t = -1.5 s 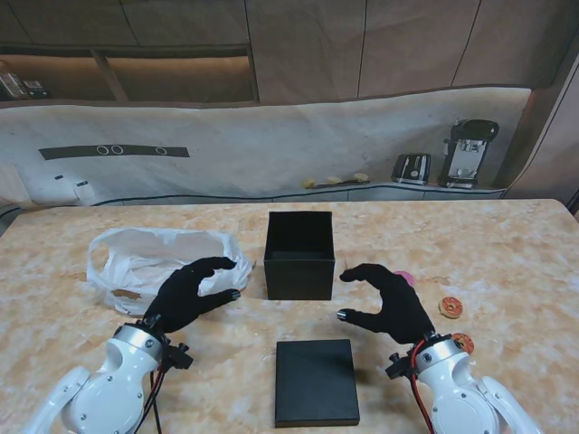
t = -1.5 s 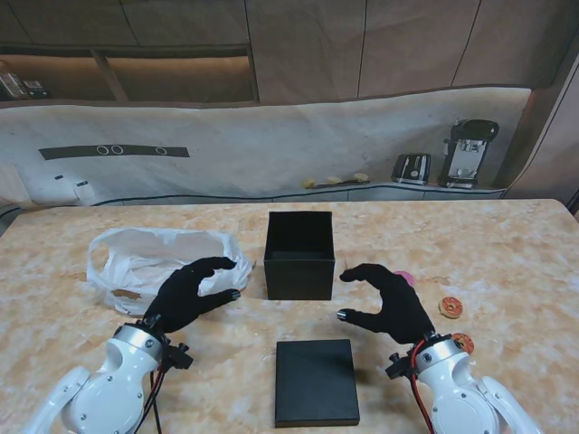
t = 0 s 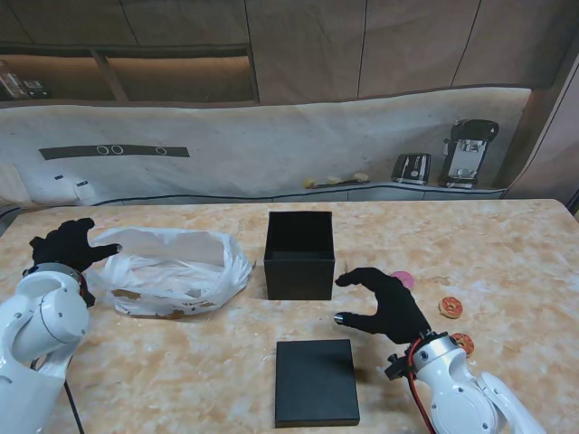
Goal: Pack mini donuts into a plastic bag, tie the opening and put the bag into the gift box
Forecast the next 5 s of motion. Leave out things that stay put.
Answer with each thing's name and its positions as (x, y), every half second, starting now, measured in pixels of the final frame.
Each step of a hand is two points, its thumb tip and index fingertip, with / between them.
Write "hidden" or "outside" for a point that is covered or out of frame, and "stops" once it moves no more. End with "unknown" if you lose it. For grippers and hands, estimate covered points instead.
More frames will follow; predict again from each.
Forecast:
white plastic bag: (167, 271) (168, 272) (168, 272) (168, 272) (172, 272) (177, 270) (172, 269) (159, 277) (165, 289) (190, 297) (233, 289)
left hand: (120, 248)/(92, 222) (121, 256)/(90, 236) (119, 258)/(88, 241) (114, 261)/(85, 245) (109, 265)/(89, 249) (108, 257)/(98, 243) (101, 240)/(93, 226) (96, 220)/(92, 206) (109, 211)/(106, 197) (133, 209)/(128, 194) (175, 203)/(169, 191)
right hand: (336, 318)/(337, 282) (334, 318)/(335, 282) (332, 318)/(334, 283) (331, 318)/(334, 283) (332, 317)/(334, 283) (335, 317)/(336, 284) (337, 319)/(338, 285) (342, 318)/(343, 283) (348, 317)/(350, 280) (356, 316)/(358, 278) (368, 312)/(371, 273)

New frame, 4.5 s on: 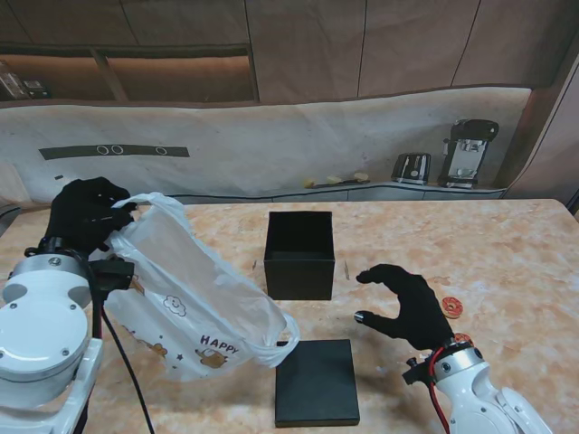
white plastic bag: (190, 297) (233, 289) (277, 292) (313, 298) (328, 307) (334, 314) (324, 322) (316, 336) (313, 343) stops
left hand: (133, 209)/(128, 194) (175, 203)/(169, 191) (214, 201)/(207, 189) (248, 204)/(239, 193) (276, 221)/(261, 210) (259, 250)/(253, 241) (251, 273)/(244, 261) (246, 282)/(237, 268) (242, 283)/(233, 269) (238, 282)/(232, 269) (236, 284)/(231, 270)
right hand: (356, 316)/(358, 278) (368, 312)/(371, 273) (384, 306)/(389, 266) (406, 299)/(412, 259) (417, 296)/(424, 256) (404, 295)/(411, 257) (405, 286)/(411, 249) (417, 279)/(424, 247) (421, 279)/(427, 250) (410, 278)/(415, 252) (394, 280)/(400, 253)

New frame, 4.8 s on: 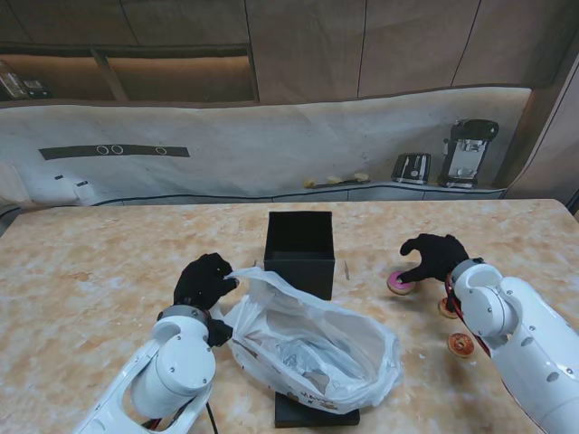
pink frosted mini donut: (401, 282) (401, 282) (401, 282) (400, 280) (401, 280) (406, 281) (404, 260) (377, 250) (337, 268) (315, 303) (313, 330)
right hand: (398, 278)/(403, 252) (388, 282)/(395, 255) (387, 289)/(394, 262) (389, 292)/(394, 265) (390, 290)/(394, 269) (396, 289)/(399, 270) (394, 270)/(397, 250) (366, 264)/(367, 241) (327, 285)/(326, 257) (306, 322)/(299, 296) (308, 348)/(296, 323)

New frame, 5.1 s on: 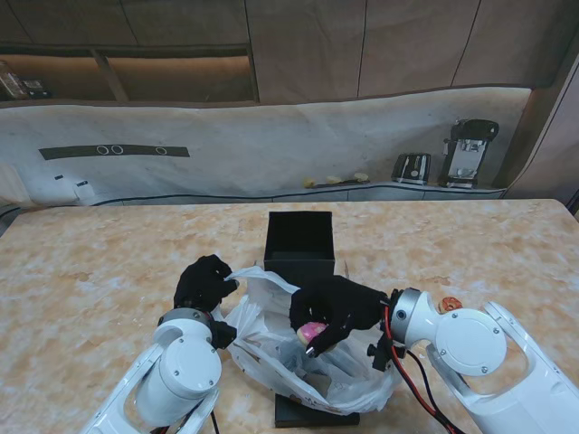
right hand: (308, 352)/(296, 326) (312, 353)/(298, 330) (317, 347)/(300, 327) (316, 341)/(294, 322) (315, 337)/(289, 309) (325, 310)/(305, 280) (385, 292)/(372, 260) (435, 300)/(427, 268) (444, 311)/(441, 273) (441, 319)/(441, 278) (438, 319)/(441, 280)

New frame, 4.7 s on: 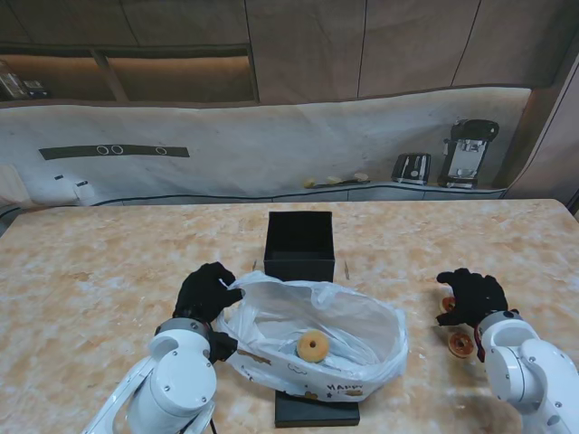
orange frosted mini donut: (451, 307) (451, 307) (451, 307) (450, 307) (449, 307) (442, 297) (410, 279) (357, 283) (321, 302) (311, 323) hidden
right hand: (438, 320)/(439, 278) (438, 318)/(442, 282) (437, 320)/(442, 287) (438, 318)/(440, 290) (440, 317)/(440, 294) (435, 307)/(432, 287) (405, 291)/(398, 268) (354, 297)/(343, 273) (321, 315)/(305, 294) (316, 330)/(297, 308) (325, 318)/(306, 286)

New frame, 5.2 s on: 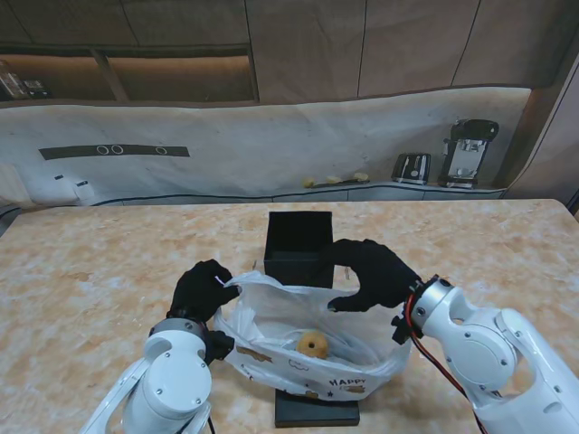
orange frosted mini donut: hidden (460, 345) (460, 345) (460, 345) (460, 345) (460, 345) (460, 345) (461, 344) (462, 342) (444, 313) (393, 288)
right hand: (330, 307)/(312, 269) (390, 308)/(380, 275) (431, 324)/(426, 292) (450, 337)/(447, 303) (456, 348)/(456, 310) (447, 354)/(450, 313) (447, 354)/(449, 317) (448, 353)/(449, 325) (451, 356)/(447, 334) (436, 328)/(427, 309) (385, 301)/(373, 283)

